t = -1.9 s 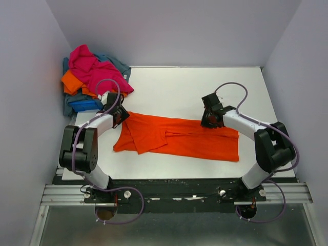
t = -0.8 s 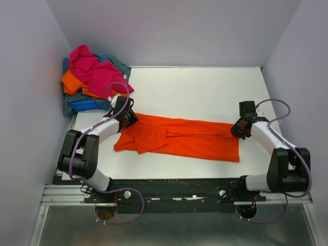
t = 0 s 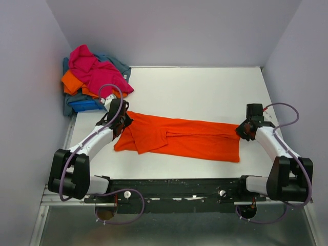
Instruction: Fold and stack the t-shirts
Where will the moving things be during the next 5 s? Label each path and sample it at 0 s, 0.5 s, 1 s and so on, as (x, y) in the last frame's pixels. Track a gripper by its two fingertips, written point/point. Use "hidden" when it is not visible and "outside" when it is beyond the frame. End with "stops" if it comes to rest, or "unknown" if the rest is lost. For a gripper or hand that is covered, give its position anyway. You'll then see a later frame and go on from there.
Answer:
orange t-shirt: (175, 136) (175, 136) (175, 134) (178, 132) (173, 135) (173, 135) (173, 135) (173, 135) (173, 134) (183, 125) (184, 124)
robot's left gripper: (129, 120)/(129, 120) (131, 122)/(131, 122) (135, 117)/(135, 117) (157, 101)/(157, 101) (179, 94)/(179, 94) (176, 83)/(178, 82) (151, 98)/(159, 95) (144, 110)/(152, 107) (146, 111)/(152, 108) (153, 101)/(159, 98) (151, 117)/(157, 114)
robot's right gripper: (239, 134)/(239, 134) (227, 147)/(227, 147) (223, 149)/(223, 149) (201, 157)/(201, 157) (172, 164)/(172, 164) (199, 120)/(202, 121) (191, 108)/(195, 110) (187, 108)/(191, 109) (188, 107)/(188, 107) (197, 93)/(198, 94) (201, 117)/(206, 120)

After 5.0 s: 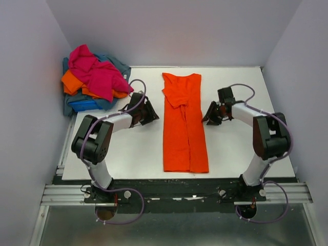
orange t-shirt: (184, 124) (184, 124) (184, 124) (184, 124) (183, 125) (183, 123) (183, 114) (182, 109) (181, 106) stops
robot's left gripper: (152, 121)/(159, 118) (156, 150)/(162, 148) (163, 163)/(169, 161) (164, 166)/(166, 165) (161, 168)/(165, 167) (165, 170)/(165, 169) (165, 154)/(165, 154) (163, 119)/(163, 119) (163, 110)/(163, 110) (160, 106)/(165, 103) (154, 120)/(161, 117)
robot's right gripper: (202, 122)/(206, 124) (205, 156)/(210, 158) (207, 167)/(210, 168) (205, 171)/(207, 172) (206, 171)/(206, 171) (206, 171)/(206, 171) (205, 155)/(205, 155) (203, 124)/(203, 124) (201, 110)/(201, 110) (198, 101)/(204, 104) (204, 127)/(209, 130)

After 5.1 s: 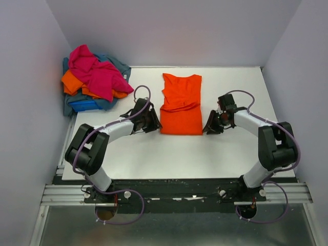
orange t-shirt: (181, 105) (181, 105) (181, 106) (183, 106) (184, 113) (184, 126) stops
robot's left gripper: (156, 128)/(162, 126) (158, 131)/(163, 129) (164, 133)/(164, 133) (166, 126)/(166, 126) (162, 142)/(162, 142) (150, 144)/(160, 142) (152, 131)/(160, 129) (158, 127)/(164, 126) (163, 126)/(163, 126) (163, 122)/(163, 122) (164, 119)/(164, 119)
robot's right gripper: (203, 131)/(207, 133) (200, 132)/(203, 133) (201, 134)/(201, 134) (203, 129)/(203, 129) (208, 146)/(208, 146) (209, 143)/(213, 144) (203, 128)/(207, 129) (202, 127)/(204, 128) (203, 127)/(203, 127) (203, 124)/(203, 124) (207, 125)/(207, 125)

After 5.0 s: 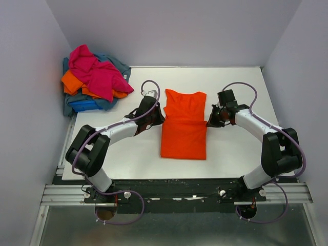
robot's left gripper: (164, 119)/(164, 119) (166, 119)/(166, 119) (161, 117)/(168, 116) (168, 123)/(168, 123) (165, 123)/(165, 123) (163, 131)/(163, 131) (161, 138)/(161, 138) (158, 145)/(162, 144) (157, 151)/(160, 151) (158, 153)/(162, 152) (161, 153)/(164, 153)
robot's right gripper: (207, 125)/(207, 125) (208, 123)/(208, 123) (208, 122)/(210, 123) (196, 127)/(196, 127) (197, 127)/(197, 127) (202, 132)/(202, 132) (204, 130)/(204, 130) (207, 149)/(212, 150) (206, 156)/(209, 157) (206, 156)/(208, 157) (205, 155)/(206, 156)

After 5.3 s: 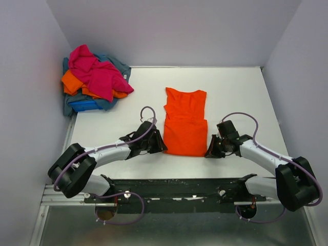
orange t-shirt: (186, 123) (186, 123) (186, 123) (186, 123) (186, 123) (186, 123) (185, 119) (185, 112) (185, 106) stops
robot's left gripper: (164, 149)/(167, 149) (165, 152)/(165, 152) (164, 153)/(165, 153) (162, 153)/(164, 153) (164, 154)/(166, 153) (164, 153)/(164, 153) (165, 131)/(165, 131) (166, 99)/(166, 99) (162, 90)/(171, 87) (161, 94)/(170, 91) (161, 94)/(169, 91)
robot's right gripper: (205, 156)/(206, 156) (206, 156)/(206, 156) (207, 154)/(207, 154) (207, 155)/(207, 155) (207, 155)/(207, 155) (208, 152)/(208, 152) (210, 136)/(210, 136) (211, 101)/(211, 101) (205, 85)/(209, 87) (205, 96)/(210, 99) (204, 97)/(208, 98)

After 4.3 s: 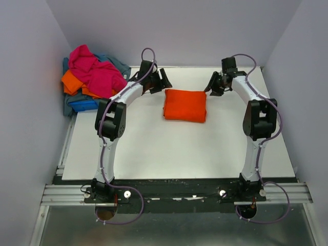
orange t-shirt: (185, 106) (185, 106) (185, 106) (185, 106) (185, 106) (181, 110) (162, 120) (128, 127) (120, 127) stops
robot's left gripper: (161, 90)/(171, 86) (161, 94)/(169, 91) (162, 96)/(169, 93) (164, 96)/(169, 94) (167, 94)/(167, 94) (161, 104)/(161, 104) (136, 126)/(136, 126) (102, 127)/(102, 127) (87, 126)/(96, 115) (114, 114)/(122, 106) (119, 119)/(127, 112)
robot's right gripper: (204, 92)/(210, 95) (205, 95)/(209, 97) (203, 97)/(206, 99) (204, 97)/(206, 98) (205, 98)/(208, 100) (209, 110)/(213, 112) (208, 110)/(212, 113) (200, 113)/(203, 115) (198, 114)/(202, 116) (196, 116)/(199, 117) (165, 120)/(171, 121)

